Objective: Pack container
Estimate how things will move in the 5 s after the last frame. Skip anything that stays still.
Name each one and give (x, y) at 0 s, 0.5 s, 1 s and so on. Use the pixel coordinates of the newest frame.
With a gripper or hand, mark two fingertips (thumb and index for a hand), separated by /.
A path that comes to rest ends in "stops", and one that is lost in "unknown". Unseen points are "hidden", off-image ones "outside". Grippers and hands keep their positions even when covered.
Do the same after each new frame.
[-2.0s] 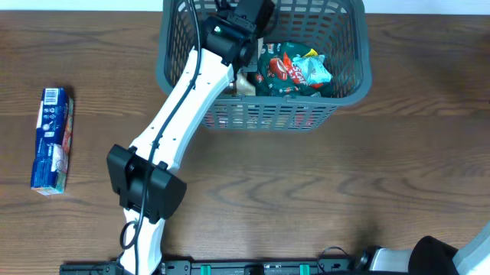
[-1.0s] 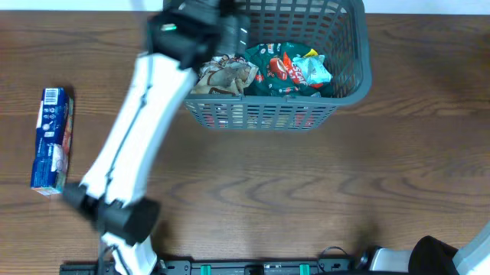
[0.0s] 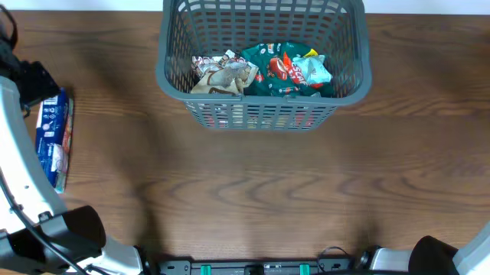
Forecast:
blue tissue multipack: (52, 141) (52, 141) (52, 141) (52, 141) (53, 140) (54, 137) (50, 130) (52, 78) (81, 19) (174, 14) (268, 32)
robot's left gripper: outside/(39, 95) (27, 144)/(73, 136) (13, 144)/(58, 136) (25, 149)/(64, 140) (42, 157)/(77, 148) (56, 151)/(62, 149) (57, 149)/(63, 146) (52, 93)/(59, 92) (87, 2)/(97, 3) outside/(188, 1) (261, 28)/(265, 35)

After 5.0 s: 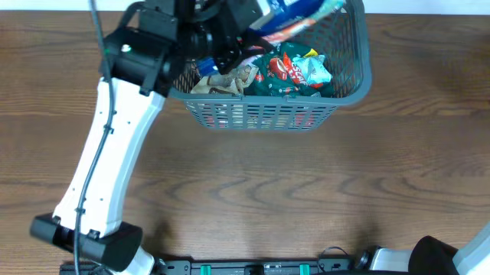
blue tissue multipack: (268, 32) (266, 50) (259, 62) (257, 64) (257, 101) stops
robot's left gripper: (261, 28)/(265, 35) (257, 56)/(259, 63) (250, 66)/(253, 73) (249, 67)/(253, 77) (245, 53)/(258, 88) outside/(256, 40) outside/(152, 3) (70, 4)/(134, 0) (70, 4)/(134, 0) (53, 8)/(119, 2) outside/(11, 39)

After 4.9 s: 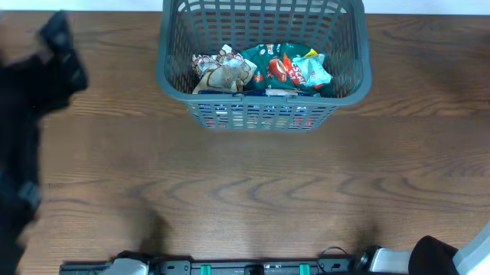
robot's left gripper: outside/(37, 25) outside/(8, 101) (20, 159)/(55, 115) (60, 163)/(85, 127) (79, 176)/(95, 143) (90, 180)/(103, 150) (99, 181)/(111, 153) (101, 181)/(113, 154) (105, 173)/(140, 157) (105, 169)/(147, 161) (107, 166)/(150, 162)

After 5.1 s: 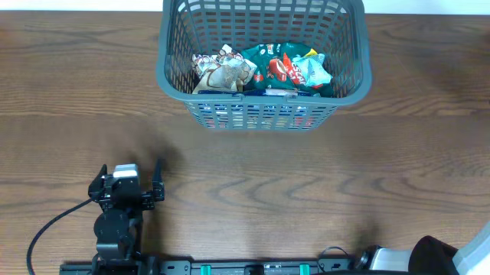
robot's right gripper: outside outside outside outside outside outside outside (450, 23)/(484, 59) outside/(426, 21) (390, 32)/(431, 52) (369, 103)/(406, 118)

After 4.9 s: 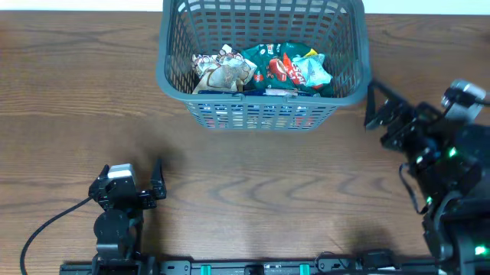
robot's right gripper: (373, 91)/(411, 107) (355, 131)/(394, 139) (347, 150)/(390, 147) (341, 161)/(382, 158) (341, 164)/(381, 162) (340, 165)/(379, 164) (337, 166)/(376, 164) (331, 169)/(370, 162) stops

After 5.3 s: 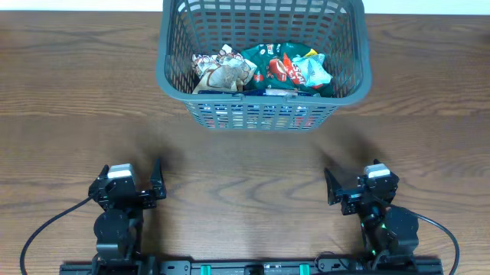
blue tissue multipack: (257, 101) (257, 101) (257, 101) (257, 101) (257, 101) (257, 101) (257, 101) (257, 101) (257, 101) (255, 94) (247, 65)
human hand: outside outside outside outside outside outside outside (448, 179)/(441, 165) (350, 132)/(337, 121) (270, 91)/(255, 79) (261, 73)/(259, 50)

